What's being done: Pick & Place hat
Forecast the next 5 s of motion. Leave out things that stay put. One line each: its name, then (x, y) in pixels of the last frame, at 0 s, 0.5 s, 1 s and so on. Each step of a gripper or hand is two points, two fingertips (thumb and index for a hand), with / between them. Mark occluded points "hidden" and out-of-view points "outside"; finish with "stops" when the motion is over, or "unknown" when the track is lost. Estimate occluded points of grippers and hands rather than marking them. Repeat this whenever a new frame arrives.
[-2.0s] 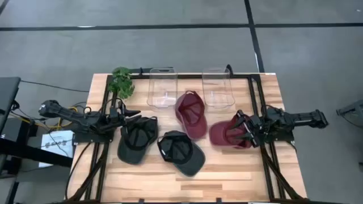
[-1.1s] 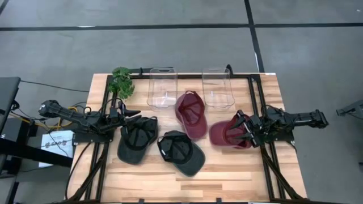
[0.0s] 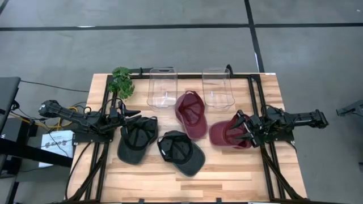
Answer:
robot's left gripper: (141, 112)/(142, 116) (141, 112)/(142, 116) (141, 112)/(142, 116) (141, 112)/(142, 116) (140, 114)/(139, 117) (153, 130)/(152, 134) (168, 138)/(167, 142) (175, 142)/(175, 146) stops
robot's right gripper: (233, 138)/(229, 130) (233, 138)/(229, 130) (238, 135)/(233, 126) (239, 122)/(236, 113) (235, 132)/(231, 124) (223, 136)/(220, 128) (220, 150)/(217, 141) (220, 152)/(220, 146) (223, 151)/(222, 145) (223, 148)/(222, 141) (220, 144)/(220, 143)

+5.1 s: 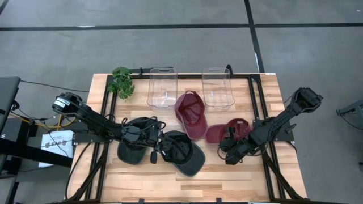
maroon baseball cap: (229, 134) (220, 122) (221, 125) (211, 139) (206, 146) (206, 146) (205, 145) (204, 143) (203, 143) (206, 146) (205, 147)
robot's left gripper: (176, 142)/(175, 146) (176, 142)/(175, 146) (176, 142)/(176, 146) (178, 144)/(178, 148) (185, 146)/(184, 150) (185, 145)/(185, 149) (185, 146)/(184, 150) (185, 146)/(184, 150) (186, 141)/(186, 144) (186, 146)/(186, 146) (186, 145)/(186, 145)
robot's right gripper: (219, 145)/(219, 145) (216, 135)/(216, 135) (224, 127)/(224, 127) (211, 150)/(211, 150) (205, 157)/(205, 157) (207, 159)/(207, 159) (204, 152)/(204, 152) (201, 150)/(201, 150) (199, 146)/(199, 145) (200, 147)/(198, 142) (217, 144)/(215, 136)

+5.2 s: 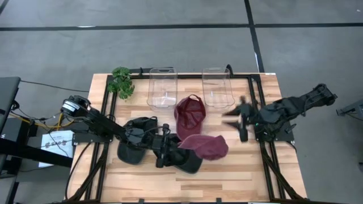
maroon baseball cap: (205, 147) (200, 139) (204, 135) (202, 127) (194, 110) (194, 105) (197, 108) (199, 111) (198, 109) (193, 94) (190, 81)
robot's left gripper: (182, 149)/(182, 149) (172, 140)/(172, 140) (176, 136)/(176, 137) (175, 138)/(175, 138) (169, 121)/(169, 121) (171, 113)/(171, 113) (175, 112)/(176, 113) (176, 114)/(176, 114) (176, 116)/(176, 117) (172, 100)/(172, 100) (169, 91)/(170, 91)
robot's right gripper: (222, 120)/(223, 114) (223, 93)/(227, 90) (202, 124)/(203, 118) (221, 94)/(225, 90) (229, 84)/(234, 81) (225, 78)/(230, 75) (204, 92)/(208, 88) (205, 91)/(209, 86) (218, 72)/(223, 68) (241, 63)/(246, 60) (235, 67)/(240, 65)

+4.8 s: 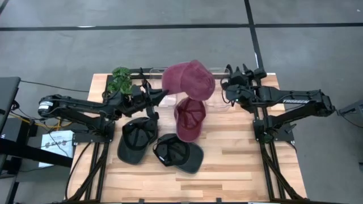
maroon baseball cap: (189, 80) (191, 84) (192, 92) (196, 99) (195, 95) (196, 99) (195, 97) (195, 97) (195, 98) (195, 98) (199, 103)
robot's left gripper: (168, 90)/(168, 90) (170, 93)/(170, 93) (172, 102)/(172, 103) (172, 103)/(172, 103) (172, 101)/(172, 102) (173, 105)/(173, 105) (173, 100)/(173, 100) stops
robot's right gripper: (237, 67)/(242, 65) (222, 68)/(227, 66) (198, 80)/(202, 77) (202, 89)/(204, 84) (203, 80)/(206, 76) (219, 67)/(224, 64) (223, 95)/(225, 91) (218, 121)/(218, 110) (216, 117)/(217, 104) (213, 115)/(214, 105) (214, 109)/(214, 108)

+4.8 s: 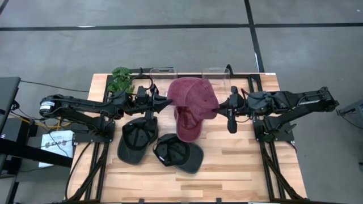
maroon baseball cap: (195, 97) (206, 110) (214, 126) (215, 149) (222, 157) (221, 161) (217, 165) (212, 158) (207, 151) (205, 145) (206, 145)
robot's left gripper: (173, 100)/(173, 100) (174, 101)/(174, 105) (176, 107)/(176, 114) (183, 115)/(182, 121) (190, 125)/(188, 131) (195, 135)/(192, 140) (198, 136)/(195, 141) (197, 143)/(193, 148) (195, 150)/(191, 154) (194, 148)/(194, 149) (192, 152)/(192, 152)
robot's right gripper: (212, 110)/(212, 108) (219, 107)/(219, 107) (224, 121)/(224, 121) (227, 151)/(227, 151) (226, 161)/(225, 161) (225, 158)/(224, 158) (221, 159)/(220, 158) (214, 148)/(213, 148) (212, 142)/(211, 141) (213, 145)/(211, 143) (216, 146)/(211, 139)

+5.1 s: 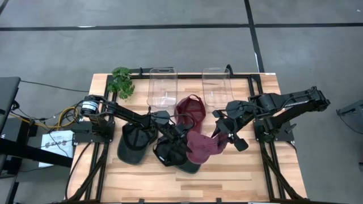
maroon baseball cap: (206, 146) (205, 148) (205, 146) (205, 142) (204, 138) (212, 96) (212, 89) (213, 82) (214, 78) stops
human hand: outside outside outside outside outside outside outside outside (249, 194)/(253, 183) (247, 192)/(248, 181) (244, 191)/(243, 180)
robot's left gripper: (192, 152)/(192, 153) (190, 153)/(190, 153) (185, 155)/(185, 155) (188, 152)/(188, 152) (190, 140)/(188, 144) (173, 119)/(173, 124) (159, 106)/(159, 111) stops
robot's right gripper: (217, 146)/(212, 139) (223, 143)/(219, 136) (222, 146)/(216, 138) (218, 151)/(213, 147) (213, 133)/(213, 133) (214, 91)/(214, 91) (215, 68)/(215, 68) (213, 73)/(213, 73) (210, 79)/(210, 79) (210, 73)/(210, 73) (213, 68)/(213, 68)

